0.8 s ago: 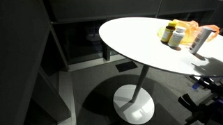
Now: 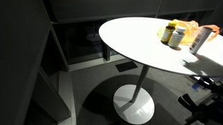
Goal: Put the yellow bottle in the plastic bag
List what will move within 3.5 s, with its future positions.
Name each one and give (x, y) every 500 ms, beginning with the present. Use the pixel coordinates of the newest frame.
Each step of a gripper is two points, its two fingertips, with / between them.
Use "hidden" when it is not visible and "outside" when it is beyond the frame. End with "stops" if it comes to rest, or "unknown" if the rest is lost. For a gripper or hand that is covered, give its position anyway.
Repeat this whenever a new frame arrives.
yellow bottle: (168, 33) (168, 33) (168, 33) (168, 32) (171, 24) (179, 16) (190, 16) (200, 17)
robot gripper: outside (181, 13)/(191, 11) (175, 17)/(184, 15) (170, 23)/(176, 21) (172, 16)/(178, 14) (181, 7)/(187, 6) (192, 7)/(198, 6) (202, 8)/(209, 7)

